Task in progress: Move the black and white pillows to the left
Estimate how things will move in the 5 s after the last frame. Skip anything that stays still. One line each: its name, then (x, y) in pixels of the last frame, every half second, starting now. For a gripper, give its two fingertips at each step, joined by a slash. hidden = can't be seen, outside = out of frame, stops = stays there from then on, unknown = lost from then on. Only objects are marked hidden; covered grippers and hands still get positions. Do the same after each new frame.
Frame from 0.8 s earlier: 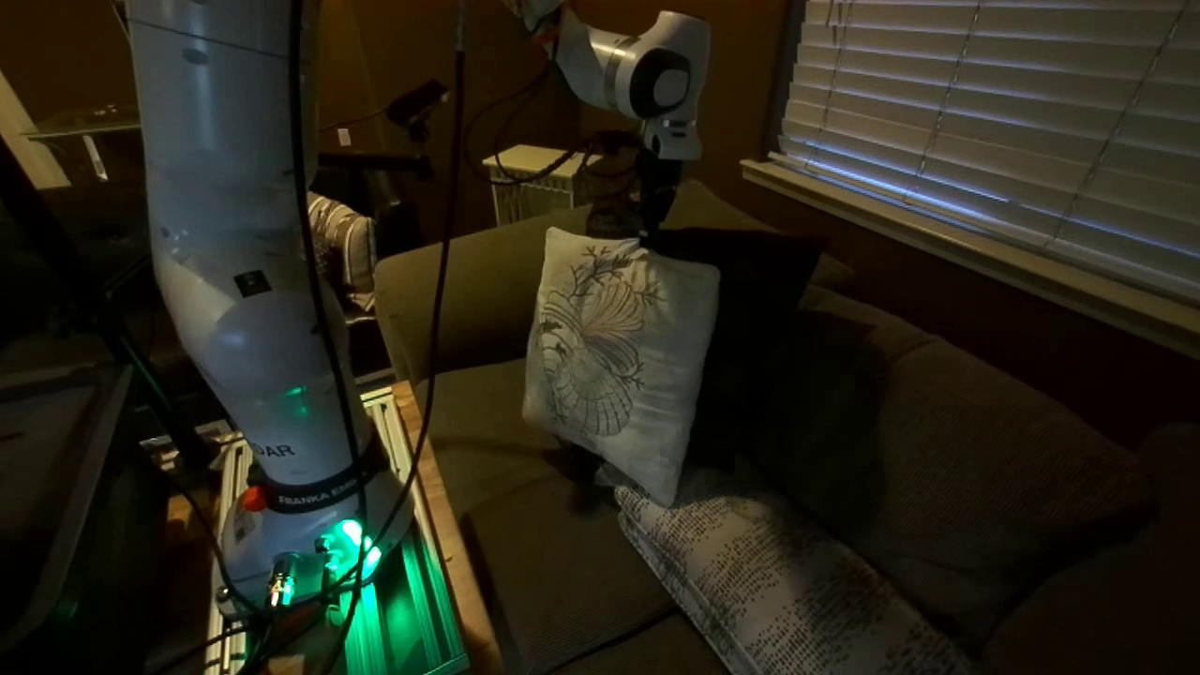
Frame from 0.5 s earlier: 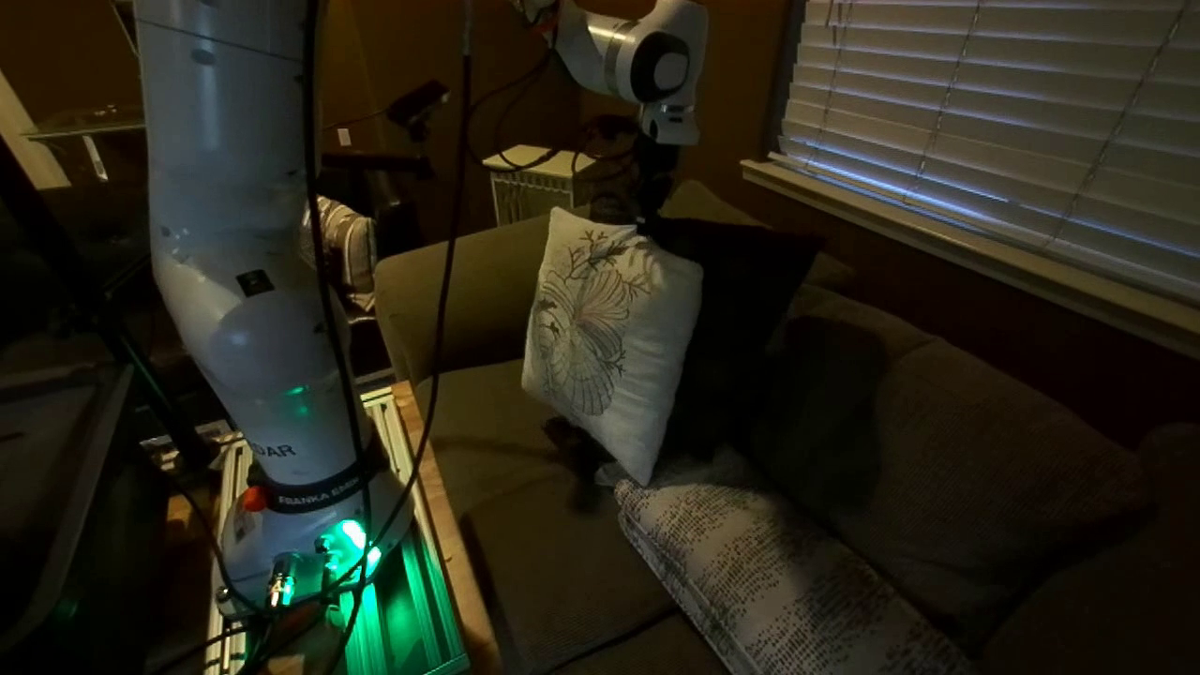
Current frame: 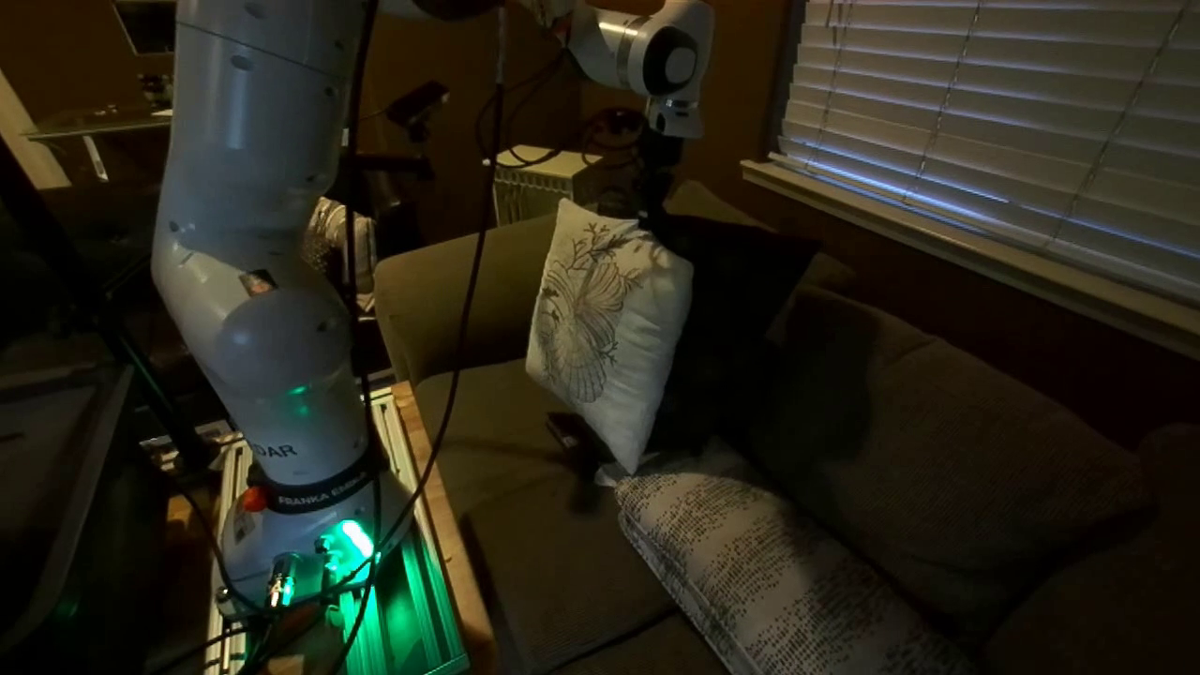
white embroidered pillow: (606, 330) (607, 332) (609, 332) (598, 325) (580, 312) (575, 310) (586, 318) (596, 327) (601, 333) (600, 339) (594, 351)
black pillow: (690, 337) (692, 337) (692, 337) (680, 333) (659, 325) (654, 323) (665, 329) (677, 336) (682, 338) (680, 340) (673, 343)
gripper: (646, 229)/(647, 228) (649, 230)/(650, 230) (650, 229)/(651, 229) (641, 241)/(641, 241) (615, 227)/(616, 227) (619, 222)/(620, 221) (636, 229)/(637, 229) (644, 241)/(644, 240) (643, 248)/(643, 248) (641, 238)/(643, 236) (637, 205)/(644, 200)

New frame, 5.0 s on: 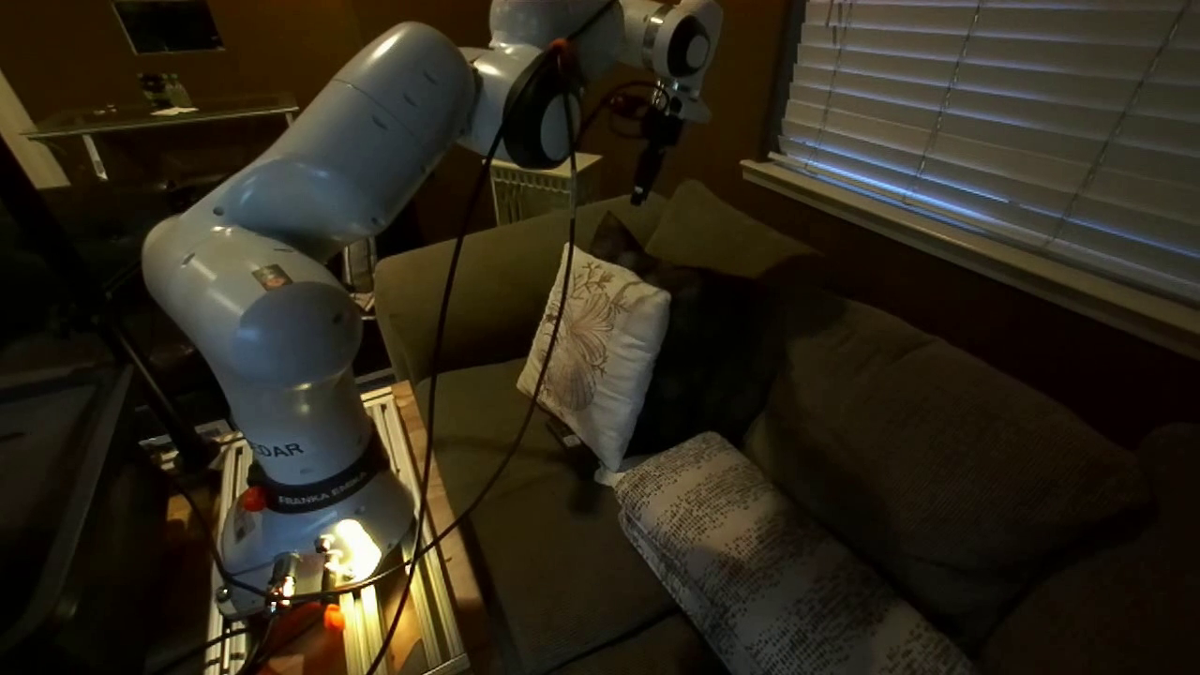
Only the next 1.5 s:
gripper: (637, 205)/(644, 200) (625, 192)/(632, 195) (626, 166)/(620, 179) (665, 155)/(641, 167)

